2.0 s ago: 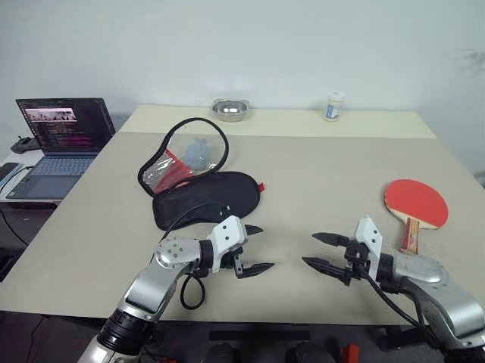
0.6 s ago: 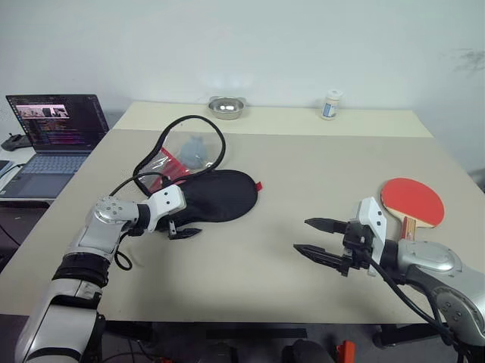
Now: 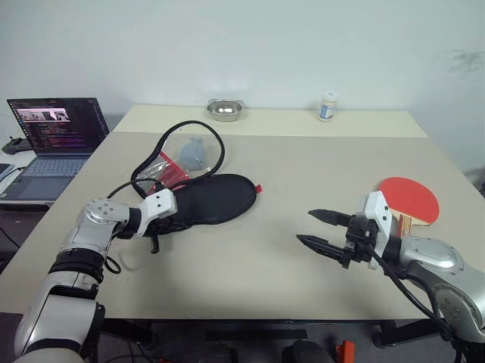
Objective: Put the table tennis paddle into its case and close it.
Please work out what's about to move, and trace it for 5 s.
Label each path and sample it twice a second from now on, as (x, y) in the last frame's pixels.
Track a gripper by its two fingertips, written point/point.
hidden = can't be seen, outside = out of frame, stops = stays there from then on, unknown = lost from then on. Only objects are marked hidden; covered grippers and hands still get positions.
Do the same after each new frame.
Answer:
black and red paddle case: (193, 178) (212, 183) (230, 189) (249, 196) (247, 195) (245, 195) (242, 194) (259, 200) (280, 206) (284, 206) (285, 206)
blue plush whale zipper charm: (196, 154) (204, 157) (214, 161) (224, 164) (222, 164) (219, 164) (217, 164) (225, 168) (236, 172) (238, 173) (239, 173)
left gripper: (189, 216)/(192, 225) (202, 213)/(205, 226) (213, 210)/(217, 230) (224, 206)/(230, 233) (226, 205)/(232, 231) (229, 201)/(234, 227) (231, 197)/(236, 222) (241, 197)/(245, 224) (253, 198)/(258, 225) (255, 199)/(259, 225) (261, 197)/(265, 224)
right gripper: (308, 212)/(296, 236) (303, 217)/(290, 237) (296, 224)/(282, 241) (289, 231)/(274, 244) (280, 231)/(269, 242) (274, 230)/(267, 238) (268, 229)/(265, 234) (299, 224)/(297, 227) (339, 216)/(336, 219) (342, 214)/(339, 218) (374, 207)/(357, 214)

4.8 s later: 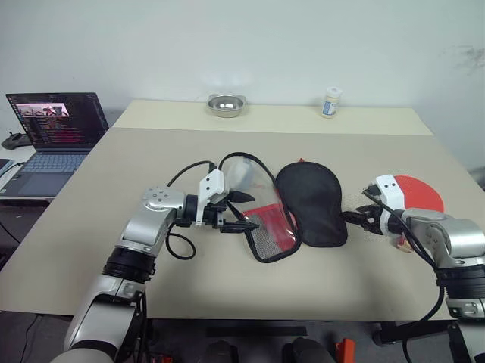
red table tennis paddle: (412, 209) (412, 209) (412, 209) (404, 198) (375, 183) (306, 185) (303, 192) (302, 195) (304, 196) (307, 197) (308, 197)
black and red paddle case: (285, 206) (285, 206) (285, 206) (283, 206) (281, 205) (281, 205) (281, 205) (279, 204) (286, 201) (296, 200) (308, 199)
left gripper: (255, 199)/(260, 225) (269, 194)/(274, 222) (271, 191)/(276, 220) (269, 191)/(274, 220) (265, 193)/(270, 220) (264, 194)/(269, 220) (263, 193)/(268, 220) (244, 189)/(252, 215) (219, 196)/(229, 221) (242, 192)/(252, 215) (288, 182)/(299, 205)
right gripper: (355, 209)/(340, 215) (403, 204)/(383, 213) (401, 212)/(389, 218) (399, 209)/(390, 213) (379, 202)/(372, 205) (313, 208)/(307, 211) (311, 206)/(302, 211) (323, 193)/(301, 202) (336, 191)/(318, 215) (350, 196)/(337, 229) (371, 196)/(355, 229)

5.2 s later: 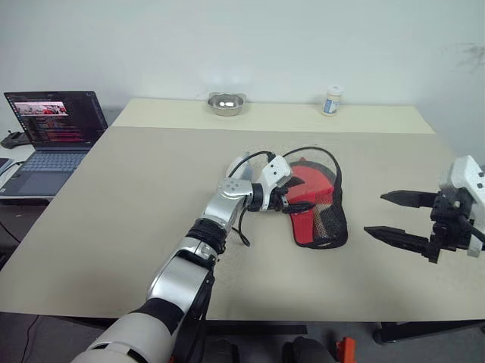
red table tennis paddle: (308, 197) (308, 197) (308, 197) (308, 197) (305, 196) (268, 215) (268, 235) (274, 243) stops
black and red paddle case: (313, 199) (312, 201) (310, 201) (310, 200) (306, 199) (271, 219) (271, 242) (277, 252) stops
blue plush whale zipper charm: (240, 172) (240, 172) (240, 172) (240, 172) (239, 172) (229, 172) (231, 186) (233, 193) stops
left gripper: (305, 181)/(316, 204) (267, 181)/(276, 206) (257, 180)/(266, 205) (256, 179)/(266, 204) (255, 179)/(264, 204) (239, 205)/(243, 234) (244, 221)/(243, 252) (247, 225)/(245, 256) (246, 224)/(245, 255) (247, 216)/(250, 245) (238, 202)/(246, 228)
right gripper: (380, 196)/(363, 228) (369, 194)/(347, 210) (353, 202)/(331, 211) (346, 204)/(324, 213) (324, 209)/(320, 213) (281, 231)/(277, 234) (286, 255)/(282, 258) (290, 262)/(286, 265) (299, 265)/(293, 271) (336, 240)/(324, 268) (303, 226)/(290, 254)

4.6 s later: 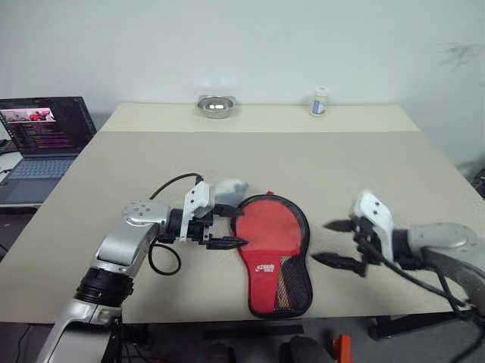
blue plush whale zipper charm: (231, 193) (230, 192) (229, 190) (231, 190) (235, 190) (246, 187) (275, 182) (313, 172) (340, 189) (342, 197) (332, 202)
left gripper: (246, 214)/(249, 242) (236, 199)/(245, 225) (227, 184)/(240, 207) (227, 181)/(239, 198) (234, 188)/(239, 194) (244, 185)/(248, 190) (274, 179)/(277, 184) (312, 170)/(315, 176) (334, 189)/(337, 196) (338, 195)/(341, 207) (329, 180)/(336, 206)
right gripper: (322, 225)/(311, 256) (299, 226)/(285, 253) (275, 227)/(259, 251) (268, 224)/(250, 247) (267, 226)/(249, 249) (272, 228)/(255, 251) (271, 237)/(255, 263) (271, 241)/(255, 270) stops

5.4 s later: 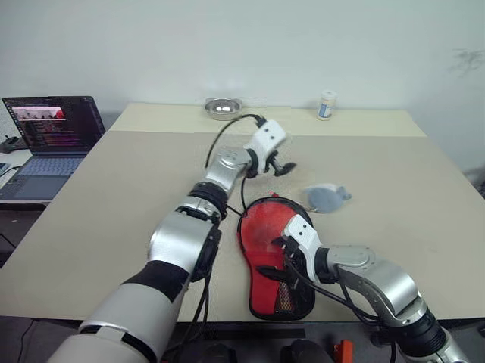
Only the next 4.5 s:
red table tennis paddle: (276, 244) (276, 244) (280, 244) (280, 244) (280, 244) (286, 246) (286, 246) (287, 249) stops
black and red paddle case: (278, 256) (278, 256) (283, 255) (283, 255) (283, 255) (289, 257) (289, 257) (290, 260) stops
blue plush whale zipper charm: (327, 198) (327, 197) (333, 197) (334, 197) (336, 197) (352, 216) (352, 279) (359, 336) (348, 343) (312, 355)
left gripper: (283, 141)/(296, 164) (273, 182)/(282, 207) (288, 212)/(293, 240) (292, 210)/(297, 238) (293, 211)/(299, 239) (298, 211)/(305, 239) (299, 212)/(305, 240) (299, 216)/(306, 243) (302, 217)/(308, 244) (303, 219)/(311, 247)
right gripper: (271, 241)/(255, 268) (299, 225)/(286, 259) (345, 186)/(325, 212) (342, 185)/(328, 200) (336, 192)/(330, 196) (356, 210)/(351, 214) (358, 272)/(349, 284) (365, 325)/(356, 343) (355, 330)/(349, 358) (346, 272)/(342, 316)

